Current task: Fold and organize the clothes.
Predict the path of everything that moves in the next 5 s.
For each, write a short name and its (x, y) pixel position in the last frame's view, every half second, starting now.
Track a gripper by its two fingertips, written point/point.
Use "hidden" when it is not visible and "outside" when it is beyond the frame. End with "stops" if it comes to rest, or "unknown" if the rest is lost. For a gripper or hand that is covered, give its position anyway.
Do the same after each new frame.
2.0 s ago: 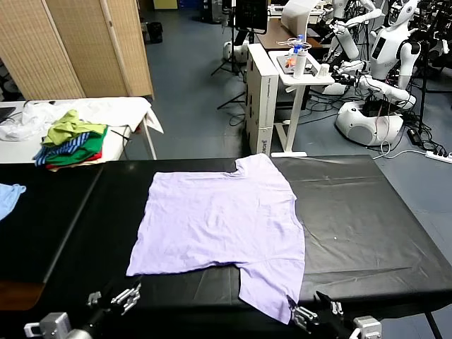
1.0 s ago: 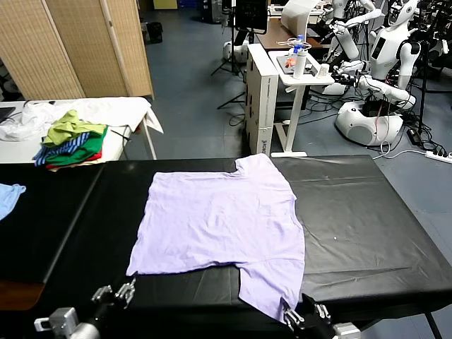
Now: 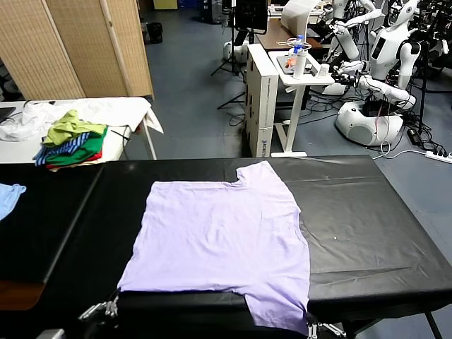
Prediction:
lavender T-shirt: (226, 242) (225, 243) (222, 225) (221, 224) (220, 223) (219, 222) (219, 222) (219, 222) (216, 232) (212, 244) (211, 248)
robot's left gripper: (120, 286)/(123, 286) (121, 269)/(124, 268) (125, 242)/(128, 241) (126, 236)/(129, 235) (127, 238)/(130, 238) (120, 242)/(136, 240) (114, 257)/(143, 253) (129, 255)/(134, 254) (121, 267)/(124, 267) (113, 287)/(116, 287) (100, 293)/(125, 292)
robot's right gripper: (305, 307)/(302, 307) (299, 269)/(296, 269) (293, 237)/(291, 237) (293, 229)/(290, 229) (293, 223)/(290, 223) (305, 234)/(281, 238) (312, 252)/(286, 257) (299, 255)/(295, 256) (304, 264)/(301, 264) (304, 280)/(301, 281) (318, 286)/(291, 296)

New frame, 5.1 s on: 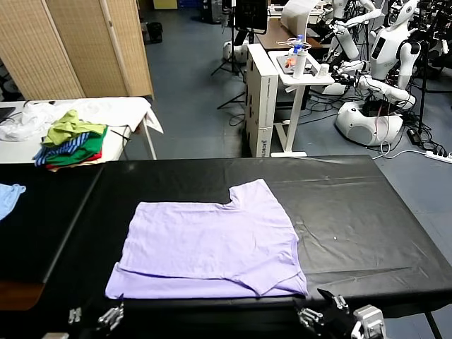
robot's left gripper: (95, 294)/(128, 292) (108, 251)/(138, 245) (117, 217)/(142, 212) (121, 203)/(145, 200) (130, 203)/(153, 200) (133, 204)/(154, 201) (139, 208)/(153, 206) (146, 206)/(149, 206) (141, 201)/(144, 201) (131, 202)/(133, 202) (139, 215)/(141, 215)
robot's right gripper: (319, 283)/(289, 293) (308, 227)/(280, 235) (294, 195)/(270, 201) (287, 187)/(264, 191) (285, 186)/(263, 189) (280, 190)/(263, 192) (275, 192)/(266, 193) (271, 189)/(268, 189) (271, 181)/(269, 182) (277, 187)/(274, 187) (287, 204)/(285, 204)

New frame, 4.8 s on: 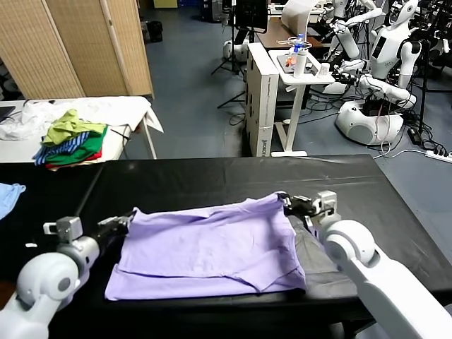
lavender T-shirt: (209, 251) (208, 259) (207, 263) (206, 265) (204, 269) (203, 270) (203, 270) (203, 270) (204, 268) (209, 262) (210, 260)
robot's left gripper: (137, 210)/(139, 210) (129, 223)/(132, 223) (120, 237)/(123, 237) (119, 247)/(122, 247) (116, 262)/(119, 262) (101, 266)/(129, 266) (107, 240)/(135, 236) (110, 244)/(137, 239) (124, 244)/(128, 243) (133, 234)/(135, 233) (130, 229)/(139, 228)
robot's right gripper: (282, 193)/(279, 194) (289, 221)/(287, 222) (287, 232)/(285, 233) (285, 240)/(282, 241) (285, 246)/(282, 247) (296, 236)/(271, 247) (296, 214)/(271, 220) (291, 218)/(269, 220) (281, 220)/(278, 220) (295, 222)/(292, 222) (304, 222)/(287, 223)

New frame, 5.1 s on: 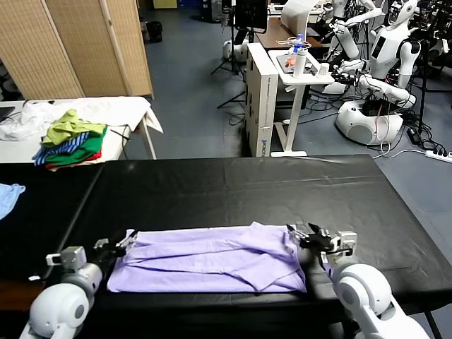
lavender T-shirt: (210, 260) (210, 260) (210, 260) (210, 260) (201, 260) (184, 259) (169, 258) (156, 257) (170, 256) (174, 257) (174, 258)
robot's left gripper: (123, 230)/(141, 229) (110, 246)/(138, 240) (113, 257)/(139, 249) (126, 256)/(135, 252) (128, 255)/(131, 254) (92, 245)/(96, 245) (46, 239)/(50, 239) (110, 235)/(114, 235) (171, 234)/(174, 233) (196, 236)/(199, 236) (205, 242)/(208, 242)
robot's right gripper: (311, 222)/(286, 223) (324, 221)/(298, 221) (327, 221)/(301, 221) (328, 220)/(301, 220) (328, 219)/(301, 219) (325, 225)/(298, 226) (320, 240)/(293, 241) (323, 247)/(296, 247) (328, 254)/(300, 254) (325, 258)/(297, 258) (321, 259)/(293, 261)

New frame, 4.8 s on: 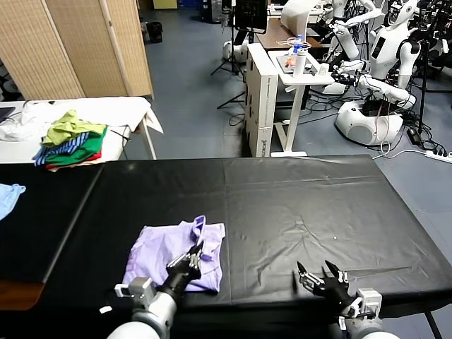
robot's left gripper: (202, 241)/(206, 241) (205, 243)/(219, 242) (158, 230)/(186, 229) (117, 232)/(147, 230) (110, 236)/(141, 233) (113, 237)/(144, 234) (117, 239)/(147, 236) (118, 241)/(148, 237) (119, 245)/(149, 241) (120, 248)/(149, 242) (122, 249)/(144, 238)
robot's right gripper: (325, 258)/(297, 258) (312, 254)/(284, 259) (260, 244)/(235, 262) (218, 245)/(200, 276) (191, 250)/(178, 284) (187, 266)/(183, 274) (204, 271)/(203, 274) (225, 268)/(206, 301) (230, 247)/(207, 269) (242, 240)/(218, 260) (280, 235)/(254, 246)

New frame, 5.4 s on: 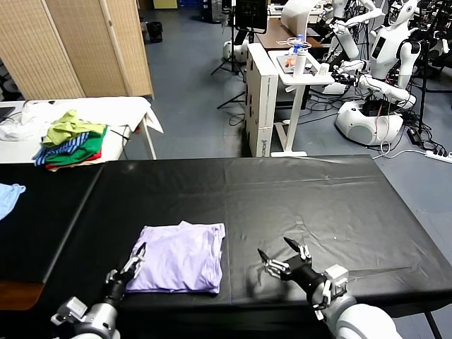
lavender T-shirt: (174, 258) (166, 257) (141, 253) (92, 245) (84, 242) (122, 254) (137, 260) (140, 261) (159, 259) (183, 257) (207, 254)
robot's left gripper: (126, 254)/(146, 242) (135, 250)/(142, 245) (118, 240)/(121, 239) (64, 219)/(68, 219) (64, 209)/(68, 209) (151, 234)/(154, 234) (168, 236)/(191, 238) (122, 232)/(157, 234) (111, 234)/(147, 236) stops
robot's right gripper: (284, 235)/(257, 246) (282, 236)/(255, 247) (284, 235)/(257, 247) (282, 238)/(256, 249) (280, 243)/(253, 255) (281, 248)/(254, 259) (265, 252)/(239, 261) (220, 252)/(195, 260) (192, 255)/(174, 260) (198, 256)/(196, 257) (246, 245)/(244, 245)

